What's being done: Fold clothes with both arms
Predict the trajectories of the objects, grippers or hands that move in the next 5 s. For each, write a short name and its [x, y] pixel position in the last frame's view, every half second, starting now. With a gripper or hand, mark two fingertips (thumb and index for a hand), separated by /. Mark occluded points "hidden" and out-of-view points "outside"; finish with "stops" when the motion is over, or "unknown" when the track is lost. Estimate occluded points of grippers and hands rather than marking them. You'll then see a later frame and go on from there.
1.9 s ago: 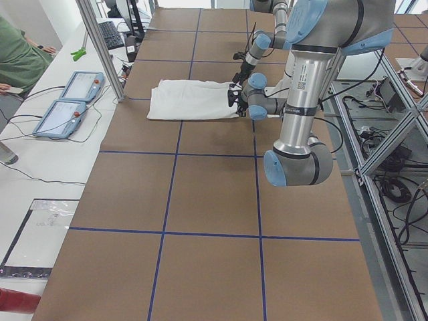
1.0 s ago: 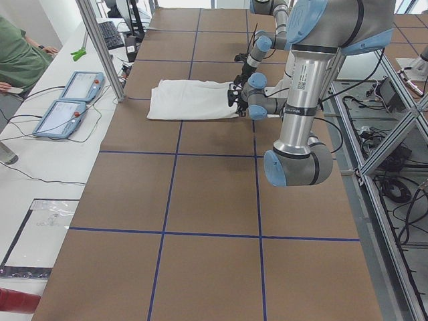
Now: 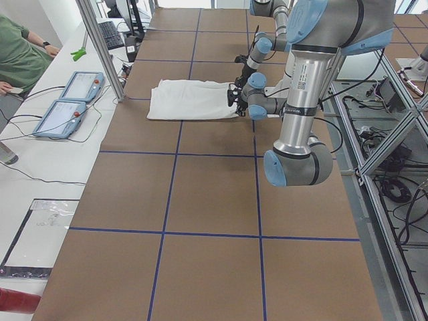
white garment: [194, 100] [200, 99] [206, 98] [212, 98] [213, 100] [208, 102] [205, 103] stops
human hand on the left: [13, 87]/[11, 91] [14, 87]/[12, 92] [15, 87]/[13, 92] [20, 88]/[17, 94] [30, 90]/[27, 97] [28, 88]/[25, 94] outside outside outside outside outside
human hand on the right: [55, 55]/[60, 53] [56, 54]/[60, 52] [57, 53]/[61, 52] [58, 53]/[61, 51] [58, 53]/[61, 51] [57, 53]/[61, 51] [50, 48]/[54, 48] [45, 44]/[49, 45] [42, 40]/[45, 42] [43, 41]/[47, 43] [46, 44]/[50, 45]
robot's left gripper: [237, 113]/[236, 112] [237, 112]/[237, 112] [239, 100]/[239, 99] [250, 77]/[250, 77] [231, 82]/[231, 82] [204, 94]/[204, 94] [190, 109]/[190, 109] [188, 112]/[188, 111] [173, 117]/[179, 107] [170, 120]/[178, 108] [170, 120]/[177, 108]
robot's right gripper: [235, 92]/[239, 90] [236, 91]/[236, 91] [236, 80]/[237, 80] [244, 61]/[244, 61] [232, 62]/[233, 62] [211, 70]/[212, 70] [197, 83]/[198, 83] [195, 86]/[196, 86] [195, 90]/[202, 85] [189, 92]/[197, 86] [182, 89]/[190, 83]

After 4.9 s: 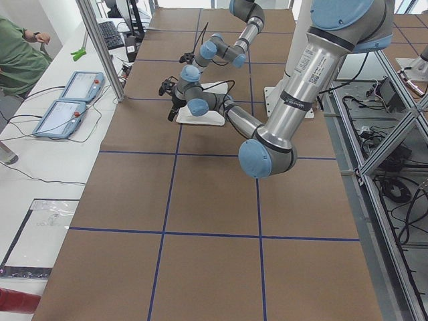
human hand on the left: outside outside outside outside [17, 77]/[18, 82] [23, 82]/[25, 86] stops
human hand on the right: [44, 42]/[48, 43] [53, 50]/[57, 50] [57, 54]/[60, 52] [57, 54]/[60, 52] [57, 54]/[60, 52] [56, 53]/[60, 52] [48, 47]/[53, 48] [42, 42]/[48, 44] [40, 40]/[45, 42] stops
robot's left gripper: [170, 120]/[177, 108] [171, 120]/[178, 108] [171, 120]/[178, 108] [172, 122]/[178, 110] [175, 122]/[181, 109] [189, 119]/[194, 107] [186, 122]/[191, 111] [169, 127]/[172, 116] [154, 123]/[158, 112] [158, 116]/[167, 106] [152, 142]/[165, 129]
robot's right gripper: [182, 89]/[191, 83] [185, 91]/[192, 86] [187, 88]/[188, 87] [184, 84]/[185, 84] [179, 85]/[185, 78] [179, 77]/[185, 68] [182, 74]/[187, 66] [182, 74]/[187, 66] [183, 73]/[188, 65] [186, 54]/[189, 46] [195, 24]/[194, 17]

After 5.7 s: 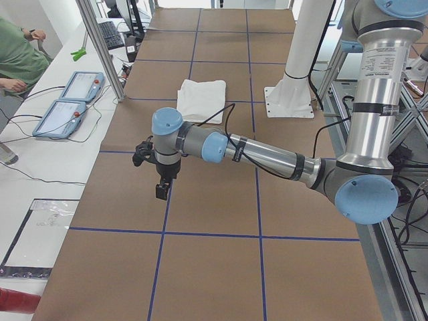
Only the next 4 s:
robot's left gripper: [165, 199]/[174, 179] [177, 215]/[186, 193] [186, 223]/[194, 200] [197, 230]/[203, 207] [203, 232]/[209, 209] [202, 228]/[208, 205] stops

